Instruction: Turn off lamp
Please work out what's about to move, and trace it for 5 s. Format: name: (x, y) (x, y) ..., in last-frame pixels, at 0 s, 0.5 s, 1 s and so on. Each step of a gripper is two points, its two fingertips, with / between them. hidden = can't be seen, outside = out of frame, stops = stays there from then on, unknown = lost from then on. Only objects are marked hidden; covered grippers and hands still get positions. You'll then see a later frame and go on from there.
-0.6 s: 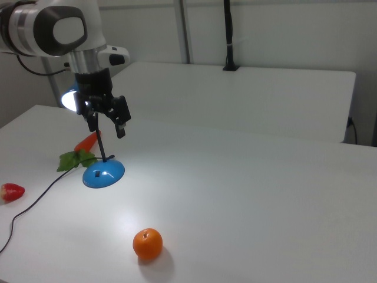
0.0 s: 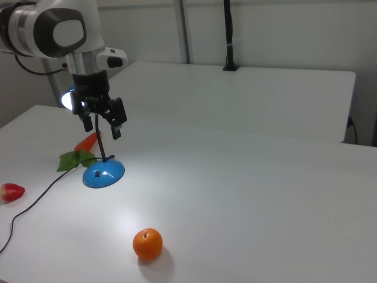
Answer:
gripper: (117, 138)/(92, 131) (110, 145)/(86, 140) (95, 154)/(94, 154) (96, 147)/(95, 147) (98, 152)/(98, 152) (97, 161)/(96, 161) (98, 168)/(98, 168) (98, 171)/(98, 171) (103, 170)/(103, 170) (104, 174)/(103, 174) (103, 175)/(103, 175)

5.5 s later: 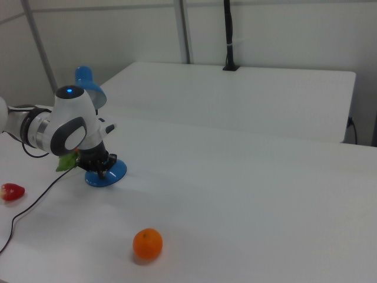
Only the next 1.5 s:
gripper: (103, 177)/(103, 177) (93, 171)/(93, 171) (96, 156)/(89, 154) (123, 144)/(95, 138)

